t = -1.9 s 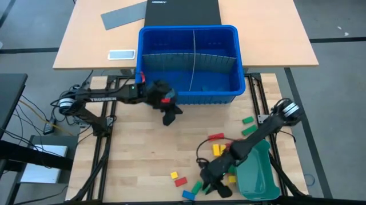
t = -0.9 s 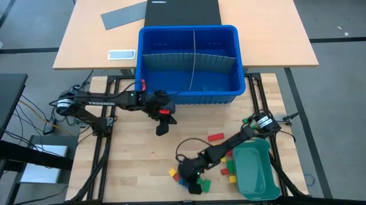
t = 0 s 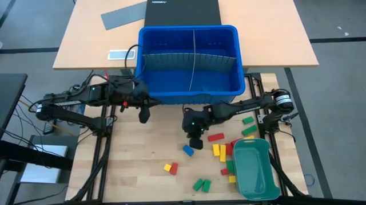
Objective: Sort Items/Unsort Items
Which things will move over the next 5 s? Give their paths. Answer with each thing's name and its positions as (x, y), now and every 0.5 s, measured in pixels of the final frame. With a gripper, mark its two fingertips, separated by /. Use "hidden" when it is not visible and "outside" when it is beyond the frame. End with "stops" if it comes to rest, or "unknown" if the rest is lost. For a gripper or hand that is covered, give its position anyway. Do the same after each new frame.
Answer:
blue block: (188, 150) (186, 150) hidden (193, 106) hidden hidden hidden hidden hidden (209, 89) (209, 89)
yellow cube: (168, 167) (168, 167) (168, 167) (168, 167) (168, 167) (168, 167) (168, 167) hidden hidden hidden (156, 88)
robot's left gripper: (162, 102)/(162, 102) (161, 103)/(161, 103) (160, 102)/(160, 102) (160, 99)/(160, 99) (157, 119)/(157, 121) (169, 147)/(167, 156) (171, 163)/(170, 172) (170, 166)/(168, 174) (169, 165)/(167, 173) (154, 153)/(153, 159) (160, 87)/(162, 92)
robot's right gripper: (188, 139)/(188, 138) (184, 151)/(188, 145) (190, 145)/(193, 141) (198, 96)/(201, 93) (209, 76)/(218, 71) (210, 82)/(219, 75) (211, 83)/(219, 75) (211, 83)/(218, 75) (211, 83)/(218, 75) (209, 81)/(216, 73) (206, 95)/(212, 87)

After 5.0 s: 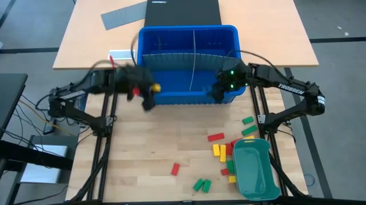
yellow cube: (156, 88) (173, 70) hidden hidden hidden hidden hidden hidden hidden hidden hidden
teal plastic tray: (256, 170) (256, 170) (256, 170) (250, 171) (244, 171) (224, 165) (177, 144) (164, 141) (168, 140) stops
yellow cube: (232, 179) (232, 179) (232, 179) (219, 176) (205, 172) (193, 169) stops
robot's left gripper: (160, 87)/(162, 92) (176, 69)/(179, 73) (176, 68)/(180, 76) (181, 66)/(184, 73) (180, 55)/(183, 62) (175, 46)/(179, 53) (163, 42)/(167, 49) (158, 45)/(162, 53) (154, 60)/(157, 68) (170, 70)/(171, 77) (180, 86)/(180, 91)
robot's right gripper: (206, 95)/(212, 87) (220, 130)/(224, 120) (239, 146)/(240, 134) (245, 147)/(244, 135) (240, 142)/(240, 141) (229, 133)/(229, 133) (188, 120)/(188, 120) (177, 115)/(179, 113) (192, 117)/(193, 112) (217, 142)/(218, 137) (207, 150)/(214, 144)

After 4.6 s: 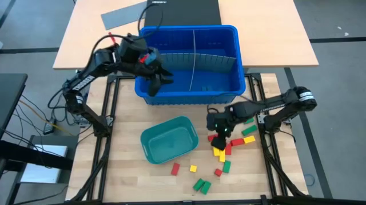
teal plastic tray: (169, 140) (169, 140) (169, 140) (169, 140) (162, 139) (148, 145) (151, 148) stops
robot's left gripper: (173, 75)/(173, 81) (180, 87)/(180, 93) (158, 107)/(157, 113) (161, 121)/(162, 126) (151, 124)/(152, 128) (138, 131)/(138, 133) (147, 119)/(148, 125) (172, 105)/(172, 110) (185, 105)/(184, 107) (186, 108)/(186, 108) (161, 105)/(161, 105)
robot's right gripper: (216, 146)/(218, 141) (206, 150)/(213, 144) (226, 148)/(230, 139) (232, 138)/(236, 130) (231, 136)/(235, 129) (223, 134)/(227, 127) (222, 134)/(226, 126) (215, 138)/(220, 131) (207, 142)/(212, 136) (199, 143)/(201, 141) (200, 142)/(200, 142)

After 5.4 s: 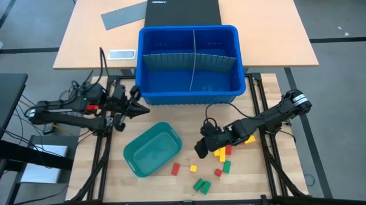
robot's left gripper: (150, 111)/(150, 111) (138, 112)/(138, 112) (139, 112)/(139, 112) (139, 103)/(139, 103) (145, 117)/(145, 117) (145, 122)/(145, 122) (145, 124)/(145, 124) (145, 124)/(145, 124) (145, 124)/(145, 124) (145, 124)/(145, 124) (149, 120)/(149, 120)
robot's right gripper: (197, 144)/(197, 144) (195, 148)/(195, 148) (200, 153)/(202, 151) (208, 150)/(214, 147) (215, 150)/(220, 147) (212, 151)/(218, 148) (215, 156)/(220, 153) (215, 157)/(220, 154) (212, 155)/(217, 153) stops

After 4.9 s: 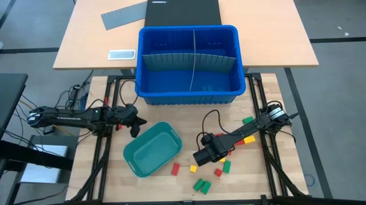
long red block: (216, 137) (216, 137) (216, 137) (216, 137) (216, 136) (216, 135) (216, 133) hidden hidden hidden (216, 129)
robot's left gripper: (147, 123)/(147, 123) (145, 113)/(145, 113) (152, 104)/(152, 104) (150, 99)/(150, 99) stops
robot's right gripper: (210, 156)/(218, 152) (210, 156)/(218, 153) (209, 157)/(217, 153) (209, 157)/(217, 153) (209, 160)/(217, 156) (212, 158)/(220, 154) (212, 152)/(221, 149) (209, 144)/(218, 142) (210, 137)/(218, 136) (200, 136)/(205, 134) (181, 88)/(185, 87)

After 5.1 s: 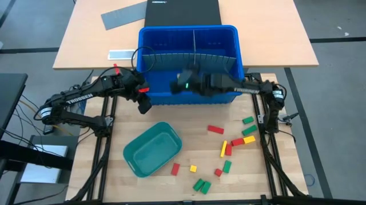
yellow block: (179, 77) (176, 87) (166, 93) stops
long yellow block: (224, 149) (224, 149) (224, 149) hidden hidden (222, 146) (221, 145) (220, 145) (205, 140) (186, 78) (182, 89)
robot's left gripper: (151, 99)/(151, 99) (152, 99)/(152, 99) (152, 99)/(152, 99) (154, 101)/(154, 101) (158, 107)/(158, 107) stops
robot's right gripper: (179, 80)/(184, 78) (171, 75)/(183, 72) (197, 127)/(200, 126) (217, 151)/(222, 151) (220, 145)/(228, 147) (220, 144)/(224, 145) (216, 141)/(226, 144) (219, 140)/(223, 141) (200, 136)/(205, 136) (184, 75)/(188, 75) (173, 65)/(179, 66)

